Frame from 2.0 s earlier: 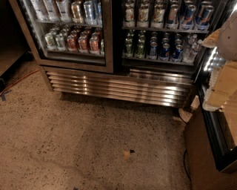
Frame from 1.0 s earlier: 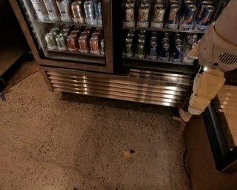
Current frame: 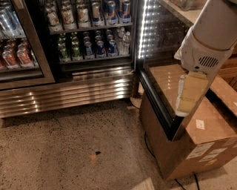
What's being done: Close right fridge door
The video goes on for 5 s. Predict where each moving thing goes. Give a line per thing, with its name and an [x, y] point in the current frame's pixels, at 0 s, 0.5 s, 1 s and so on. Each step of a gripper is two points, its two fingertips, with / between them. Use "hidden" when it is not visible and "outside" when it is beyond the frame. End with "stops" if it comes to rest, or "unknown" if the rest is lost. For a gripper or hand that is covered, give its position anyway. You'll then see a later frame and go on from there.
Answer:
steel-framed glass fridge door: [179, 58] [128, 53] [119, 55] [133, 59] [98, 59] [97, 64] stops
robot gripper with yellow fingers: [181, 114]/[176, 56] [181, 114]/[176, 56] [182, 114]/[176, 56] [182, 114]/[177, 56] [182, 114]/[176, 56] [182, 113]/[176, 55] [182, 111]/[175, 53] [173, 88]/[169, 37] [165, 65]/[164, 20] [161, 58]/[162, 17] [158, 52]/[160, 13]

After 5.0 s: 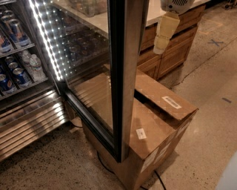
steel-framed glass fridge door: [97, 64] [97, 64] [97, 64] [97, 64] [97, 64] [113, 69] [119, 67] [121, 61] [126, 59] [125, 59] [134, 59]
robot gripper with yellow fingers: [158, 52]/[160, 13] [151, 59]/[154, 23] [148, 63]/[151, 28] [152, 63]/[152, 27] [154, 63]/[151, 27] [153, 63]/[152, 27] [153, 64]/[152, 27] [153, 64]/[152, 27] [153, 62]/[154, 30] [150, 54]/[149, 41] [149, 52]/[147, 46]

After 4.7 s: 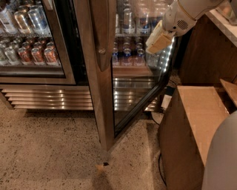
steel-framed glass fridge door: [125, 59] [138, 59] [152, 59] [162, 60] [166, 60] [161, 61] [158, 59] [155, 54] stops

